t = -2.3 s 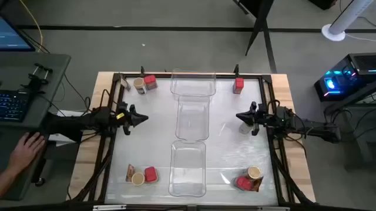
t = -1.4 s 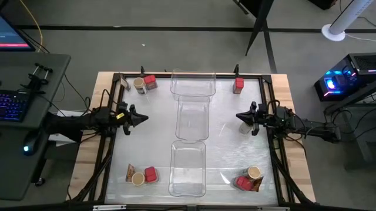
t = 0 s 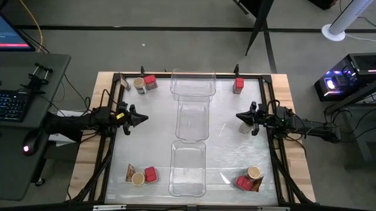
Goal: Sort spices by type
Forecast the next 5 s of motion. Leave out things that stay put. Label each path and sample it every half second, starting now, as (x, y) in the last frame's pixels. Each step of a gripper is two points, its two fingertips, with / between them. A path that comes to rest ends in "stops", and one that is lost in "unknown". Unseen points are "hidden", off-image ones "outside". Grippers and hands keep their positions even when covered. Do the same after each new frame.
spice jar with red square lid: (238, 86) (238, 86) (238, 86) (238, 86) (238, 86) (238, 86) (238, 86) (238, 86) (239, 86) (239, 86) (225, 76)
robot's right gripper: (236, 115)/(236, 115) (236, 115)/(236, 115) (239, 107)/(239, 107) (242, 76)/(242, 76) (239, 72)/(243, 72) (236, 80)/(246, 80) (235, 81)/(246, 82) (236, 80)/(246, 81) (234, 81)/(245, 82) (235, 86)/(245, 86) (233, 70)/(241, 70)

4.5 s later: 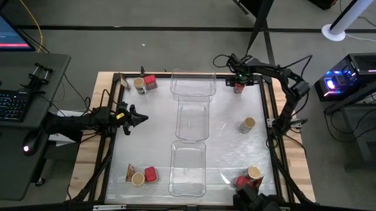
spice jar with red square lid: (239, 86) (225, 76) (208, 76) (208, 78) (206, 79) stops
robot's left gripper: (148, 118)/(148, 118) (148, 118)/(148, 118) (148, 118)/(148, 118) (148, 118)/(148, 118) (148, 118)/(148, 118) (148, 118)/(148, 118) (148, 118)/(148, 118) (148, 118)/(148, 118) (145, 109)/(145, 109) (137, 95)/(137, 95) (148, 83)/(148, 83)
robot's right gripper: (235, 86)/(245, 86) (233, 70)/(241, 70) (207, 76)/(214, 75) (206, 81)/(213, 81) (202, 78)/(210, 77) (205, 80)/(212, 79) (203, 79)/(213, 78) (176, 65)/(185, 63) (170, 68)/(178, 63) (177, 66)/(184, 61) (178, 66)/(185, 61)

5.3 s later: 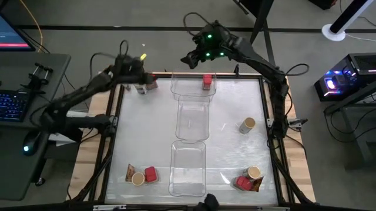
spice jar with red square lid: (150, 83) (150, 83) (151, 83) (152, 90) (154, 105) (155, 108) stops
robot's left gripper: (158, 77)/(158, 77) (159, 79)/(159, 79) (151, 78)/(151, 78) (158, 87)/(158, 87) (156, 103)/(156, 103) (151, 100)/(152, 101) (151, 102)/(151, 110) (152, 103)/(151, 112) (154, 100)/(152, 109) (157, 101)/(155, 110) (156, 106)/(156, 112)
robot's right gripper: (181, 60)/(188, 54) (189, 56)/(196, 50) stops

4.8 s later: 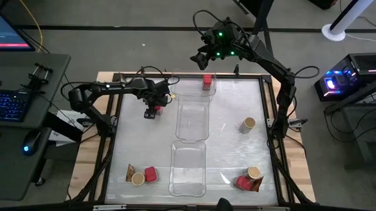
spice jar with red square lid: (157, 108) (153, 108) (186, 83) (193, 79) (193, 83) (195, 84) (196, 83) (196, 83) (197, 84) stops
robot's left gripper: (156, 103)/(155, 112) (152, 104)/(154, 109) (182, 79)/(187, 83) (190, 76)/(195, 79) (190, 76)/(197, 79) (188, 67)/(195, 71) (185, 74)/(185, 74) (186, 77)/(186, 77) (190, 79)/(190, 79) (194, 83)/(194, 83) (198, 81)/(198, 81)
robot's right gripper: (191, 58)/(198, 51) (194, 62)/(201, 55) (207, 45)/(216, 40) (212, 38)/(222, 35) stops

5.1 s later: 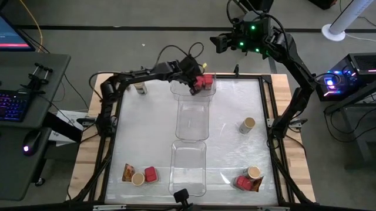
robot's left gripper: (197, 82)/(197, 82) (196, 87)/(196, 87) (198, 91)/(198, 91) (195, 92)/(195, 92) (199, 87)/(199, 87) (198, 88)/(198, 88) (200, 84)/(200, 84) (199, 81)/(199, 81) (188, 79)/(188, 79) (196, 82)/(196, 82) (187, 80)/(187, 80)

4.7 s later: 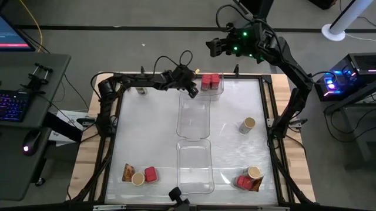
spice jar with red square lid: (215, 81) (207, 81) (200, 82) (199, 83) (198, 83) (199, 82) (200, 81) (200, 81) (200, 81) (202, 81) (203, 81)
spice jar with red square lid: (206, 83) (198, 81) (192, 80) (190, 80) (190, 80) (190, 80) (190, 80) (190, 81) (191, 81) (194, 81) (195, 81)
clear plastic tray: (201, 85) (193, 84) (190, 84) stops
robot's left gripper: (196, 84)/(196, 84) (182, 80)/(182, 80) (179, 74)/(179, 74) (159, 61)/(159, 61) (144, 69)/(144, 69) (146, 70)/(146, 70) stops
robot's right gripper: (207, 43)/(217, 41) (204, 48)/(215, 45) (200, 51)/(210, 47) (197, 69)/(201, 66) (198, 82)/(199, 82) (199, 81)/(199, 81) (199, 77)/(199, 77) (181, 76)/(181, 76) (184, 79)/(184, 79) (188, 79)/(188, 79) (187, 76)/(187, 76)

